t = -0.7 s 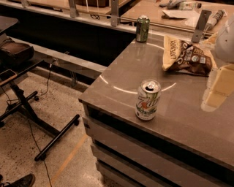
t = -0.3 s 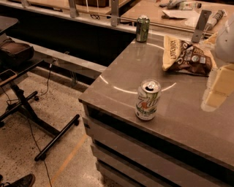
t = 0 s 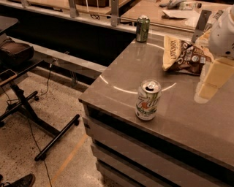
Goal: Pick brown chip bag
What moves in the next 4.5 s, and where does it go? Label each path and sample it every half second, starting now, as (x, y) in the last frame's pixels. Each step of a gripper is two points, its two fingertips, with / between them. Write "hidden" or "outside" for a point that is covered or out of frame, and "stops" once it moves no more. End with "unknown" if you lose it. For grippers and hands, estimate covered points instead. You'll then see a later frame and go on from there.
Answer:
brown chip bag: (190, 58) (190, 58) (190, 58) (190, 58) (190, 58) (190, 58) (188, 59) (187, 58) (189, 54) (193, 47)
robot gripper: (200, 100)/(195, 44) (192, 85)/(192, 38) (194, 75)/(198, 37) (197, 71)/(203, 40) (194, 72)/(201, 43) (185, 75)/(192, 47) (181, 73)/(187, 52) (182, 67)/(186, 52) (188, 56)/(190, 46) (194, 45)/(196, 38)

